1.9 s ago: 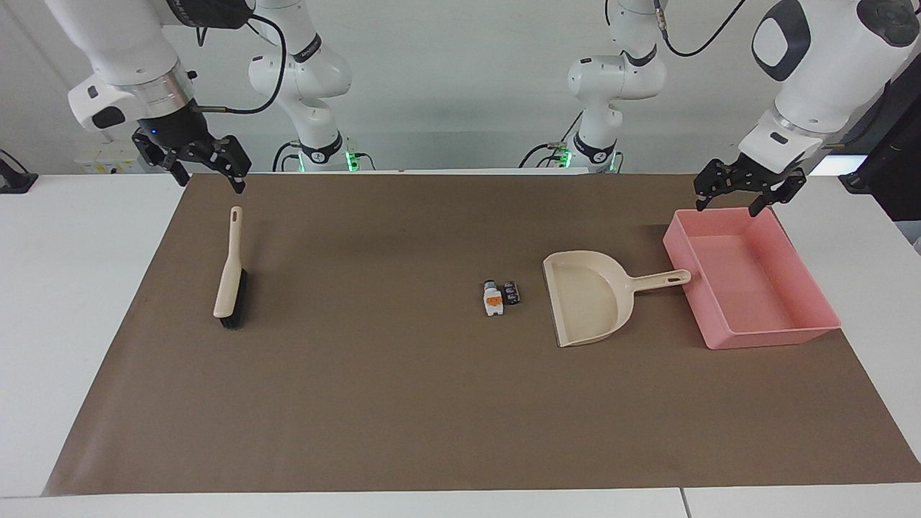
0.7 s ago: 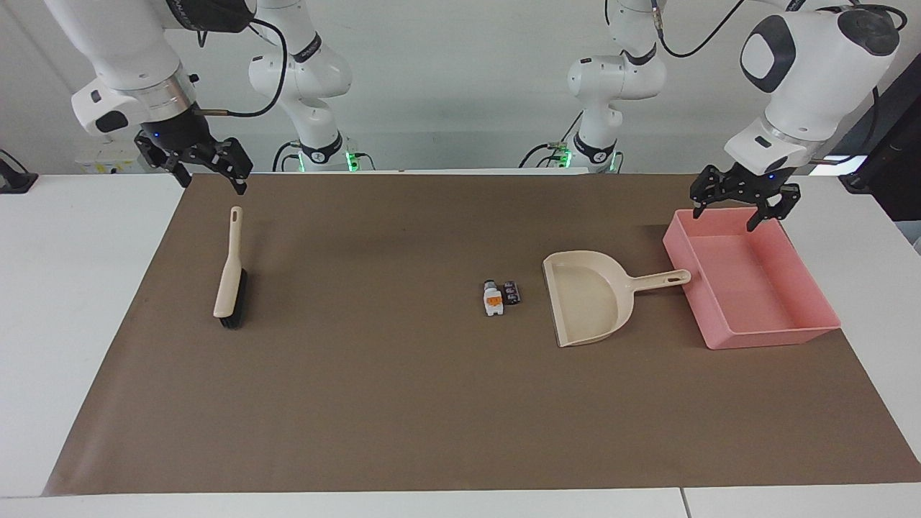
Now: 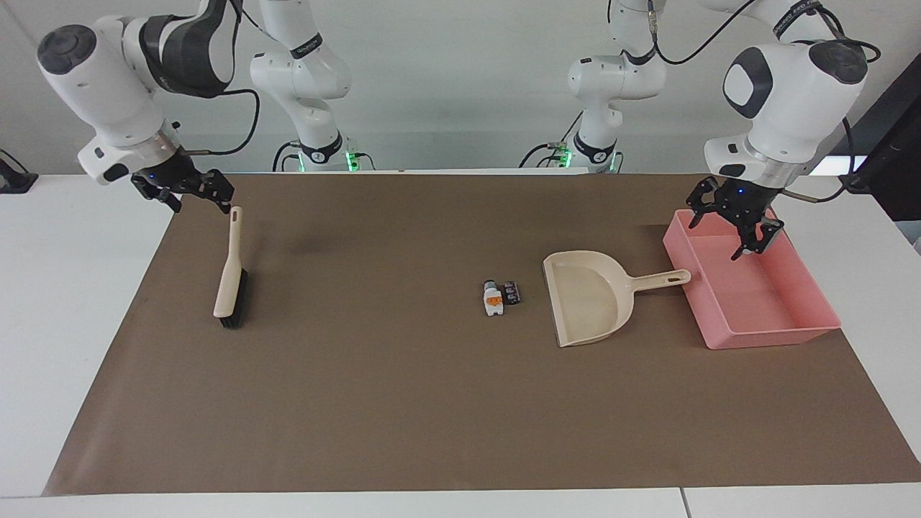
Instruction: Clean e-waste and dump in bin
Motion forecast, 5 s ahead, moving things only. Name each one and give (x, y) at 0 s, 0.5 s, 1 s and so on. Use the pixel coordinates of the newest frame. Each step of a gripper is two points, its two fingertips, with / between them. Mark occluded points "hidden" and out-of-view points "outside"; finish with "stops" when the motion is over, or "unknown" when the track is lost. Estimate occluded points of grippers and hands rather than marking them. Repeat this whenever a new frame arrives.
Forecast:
beige hand brush: (230, 273) (230, 273) (230, 273) (230, 273) (231, 274) (239, 277) (284, 274) (352, 263) (415, 262) (463, 271) (495, 272)
beige dustpan: (594, 295) (594, 295) (594, 295) (594, 295) (594, 295) (594, 295) (594, 293) (587, 290) (579, 286) stops
white and orange electronic switch: (492, 299) (492, 299) (492, 299) (492, 299) (492, 299) (492, 299) (492, 299) (492, 299) (492, 299) (495, 299) (511, 296)
robot's left gripper: (697, 227)/(736, 255) (691, 244)/(720, 276) (671, 256)/(691, 290) (657, 267)/(674, 300) (645, 261)/(662, 293) (641, 258)/(658, 289) (643, 268)/(651, 282) (647, 268)/(653, 279) (630, 263)/(635, 274) stops
robot's right gripper: (180, 210)/(226, 211) (204, 234)/(243, 234) (215, 234)/(250, 235) (222, 235)/(247, 236) (231, 236)/(241, 237) (238, 234)/(249, 234) (275, 227)/(287, 226) (348, 215)/(360, 215) (405, 221)/(416, 221) (453, 230)/(463, 228) (477, 234)/(487, 233)

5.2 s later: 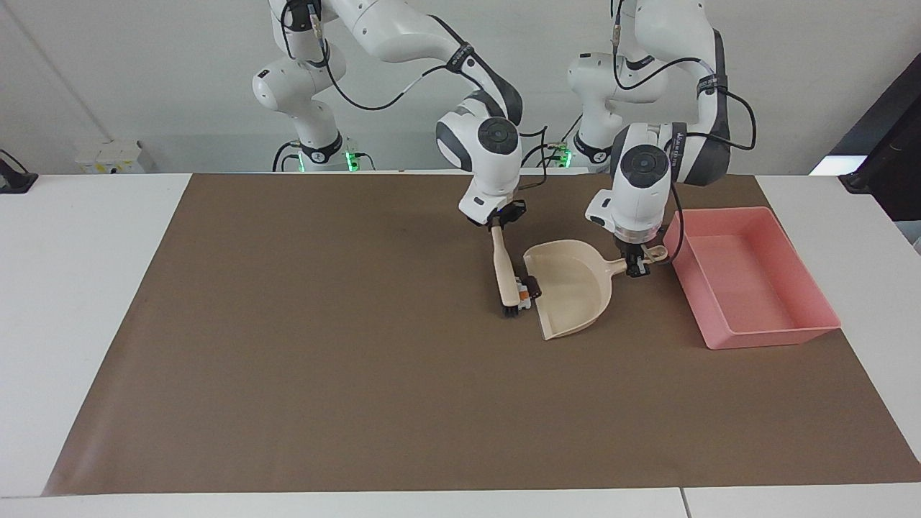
beige hand brush: (505, 268) (540, 252) (540, 242) (490, 237) (390, 253) (250, 274) (210, 289) stops
beige dustpan: (574, 285) (574, 285) (576, 285) (571, 283) (558, 281) (546, 271) (567, 260) (650, 258) (733, 261) (791, 260) (844, 252)
white and orange electronic switch: (521, 294) (558, 277) (559, 273) (551, 272) (537, 269) (530, 262) (570, 257) (652, 254) (735, 254) (794, 251) (806, 250)
small black electronic component: (532, 286) (589, 285) (570, 285) (561, 284) (552, 283) (563, 290) (580, 282) (666, 280) (753, 277) (810, 271) (793, 274)
robot's left gripper: (627, 260)/(632, 272) (627, 260)/(632, 271) (629, 260)/(634, 271) (629, 263)/(633, 274) (611, 267)/(614, 279) (598, 268)/(602, 280) (610, 257)/(614, 270) (697, 252)/(704, 266) (789, 242)/(798, 255) (865, 236)/(875, 248) outside
robot's right gripper: (490, 230)/(501, 228) (532, 211)/(542, 208) (534, 201)/(545, 198) (486, 194)/(497, 192) (390, 206)/(402, 207) (261, 217)/(274, 218) (215, 239)/(228, 239) (223, 249)/(234, 249) (223, 249)/(234, 249) (208, 252)/(238, 251) (172, 264)/(221, 264)

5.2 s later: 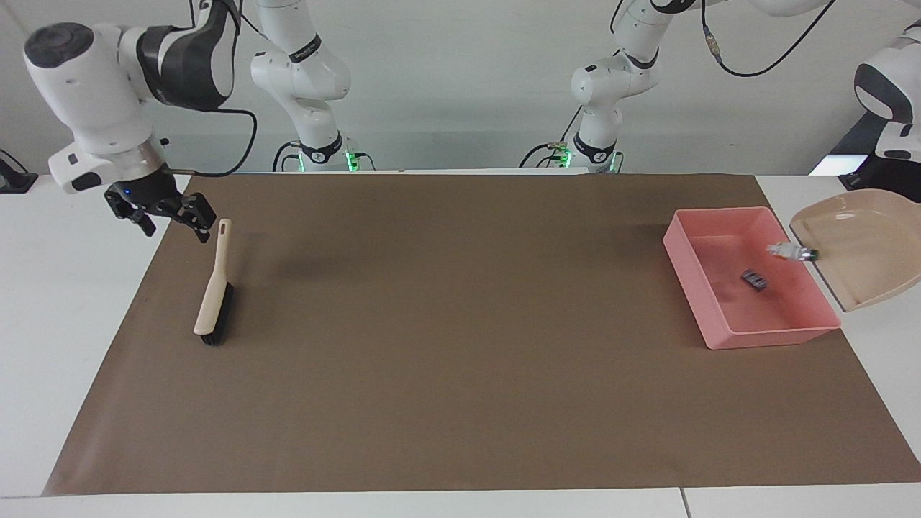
beige dustpan: (866, 246) (892, 224) (896, 219) (847, 236) (742, 255) (647, 256) (597, 269) (583, 275) stops
white and orange electronic switch: (792, 252) (723, 291) (721, 283) (721, 283) hidden (721, 283) stops
robot's left gripper: outside outside outside outside (819, 218)/(828, 231) (704, 233)/(707, 246) (651, 255)/(653, 266) (638, 263)/(640, 275) (635, 248)/(642, 275) (683, 228)/(705, 262) (722, 215)/(759, 245)
robot's right gripper: (152, 232)/(203, 238) (143, 180)/(195, 189) (169, 185)/(221, 193) (173, 185)/(224, 193) (182, 185)/(234, 191) stops

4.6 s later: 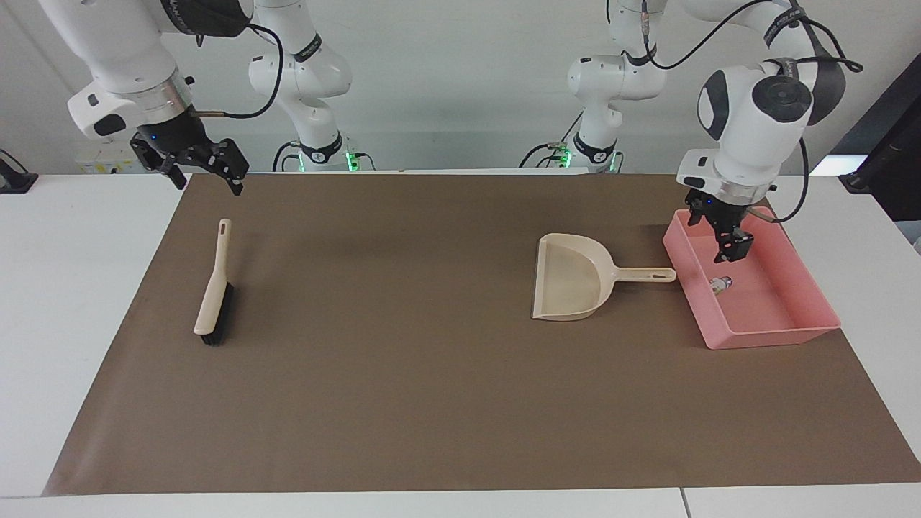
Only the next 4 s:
robot's left gripper: (696, 224)/(721, 258) (726, 214)/(766, 242) (735, 192)/(784, 209) (736, 162)/(787, 169) (727, 163)/(775, 164) (733, 174)/(781, 174) (737, 183)/(786, 183) stops

